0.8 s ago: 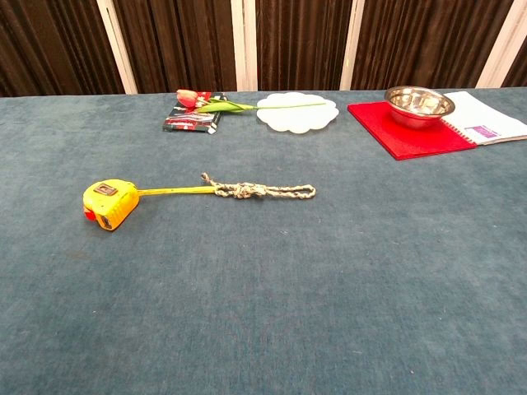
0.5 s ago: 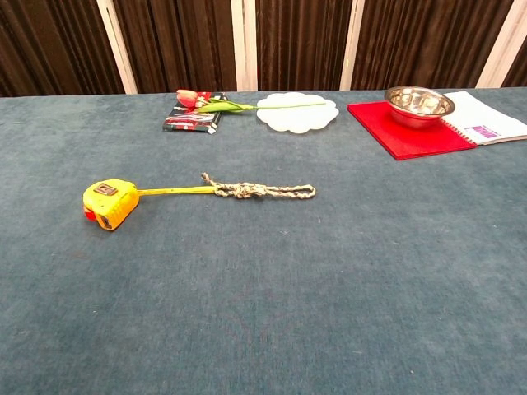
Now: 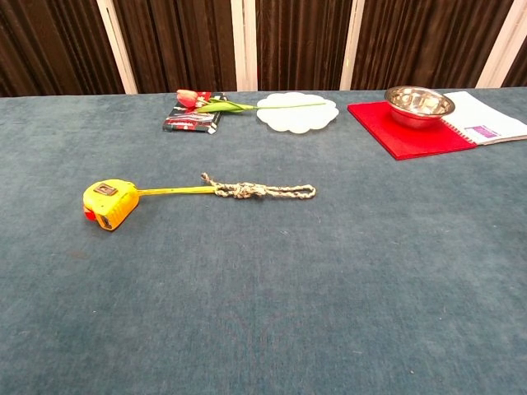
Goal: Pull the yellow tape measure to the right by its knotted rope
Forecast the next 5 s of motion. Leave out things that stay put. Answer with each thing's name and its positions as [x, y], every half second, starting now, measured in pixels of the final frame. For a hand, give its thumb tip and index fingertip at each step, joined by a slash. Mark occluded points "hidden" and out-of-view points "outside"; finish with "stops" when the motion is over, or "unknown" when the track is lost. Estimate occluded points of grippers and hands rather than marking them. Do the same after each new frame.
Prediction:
yellow tape measure: [111, 203] [111, 203] [111, 203] [111, 203] [111, 203] [111, 203] [111, 203] [111, 203] [123, 203] [161, 201] [242, 194]
knotted beige rope: [257, 190] [257, 190] [257, 190] [257, 190] [257, 190] [257, 190] [257, 190] [253, 187] [266, 171] [309, 152] [386, 128]
five-fingered robot hand: outside [422, 154]/[403, 109] [372, 172]/[357, 135] [325, 191]/[319, 169] [313, 200]/[311, 185] [308, 204]/[307, 193] [305, 202]/[306, 196] [299, 193]/[301, 188] [316, 163]/[318, 159] [363, 134]/[365, 130] [440, 101]/[442, 97]

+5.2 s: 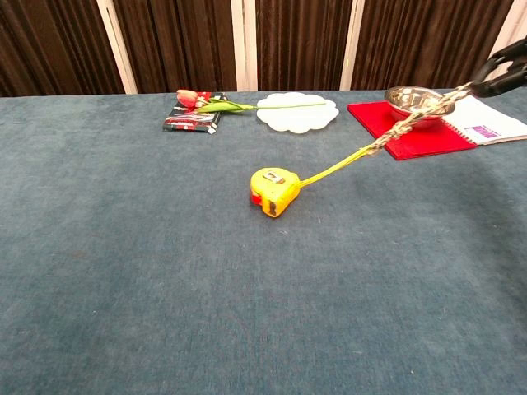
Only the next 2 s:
yellow tape measure: [275, 191] [367, 184] [440, 179] [450, 179] [454, 179]
knotted beige rope: [417, 118] [497, 110] hidden hidden hidden

